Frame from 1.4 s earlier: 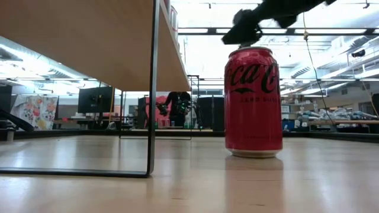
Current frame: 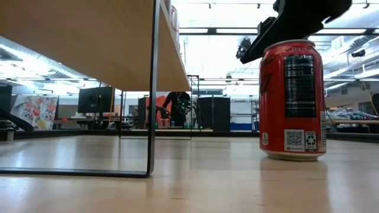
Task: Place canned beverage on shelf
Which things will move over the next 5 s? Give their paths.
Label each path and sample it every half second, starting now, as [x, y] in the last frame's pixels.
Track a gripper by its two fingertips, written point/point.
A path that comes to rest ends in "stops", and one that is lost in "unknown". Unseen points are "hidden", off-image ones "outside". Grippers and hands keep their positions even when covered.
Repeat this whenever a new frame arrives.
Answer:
red Coca-Cola Zero can: [292, 101] [289, 102] [287, 103] [285, 104] [284, 104] [283, 105] [279, 106] [271, 107] [269, 107] [266, 108] [261, 106]
right gripper: [242, 62]/[274, 66] [240, 64]/[272, 69] [239, 67]/[271, 71] [248, 68]/[273, 72] [271, 65]/[281, 70] [295, 63]/[289, 68] [302, 83]/[293, 84] [293, 90]/[287, 91] [284, 83]/[285, 88] [268, 86]/[275, 96] [250, 92]/[263, 101]

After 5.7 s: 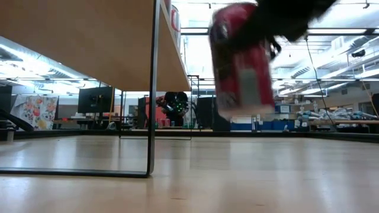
red Coca-Cola Zero can: [242, 60] [203, 0] [195, 0] hidden hidden hidden hidden hidden hidden hidden hidden

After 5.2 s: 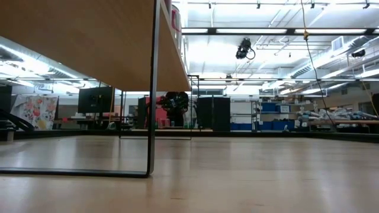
right gripper: outside [242, 0]/[244, 3] [258, 9]/[260, 29] [269, 36]/[274, 58] [283, 40]/[284, 64] [293, 40]/[292, 60] [298, 44]/[298, 49] [294, 67]/[295, 68] [302, 64]/[303, 66] stops
left gripper: outside outside outside outside [74, 30]/[76, 33] [75, 44]/[76, 46] [76, 45]/[77, 48] [81, 36]/[82, 38] [82, 54]/[83, 56] [81, 59]/[82, 60] [80, 61]/[81, 63]

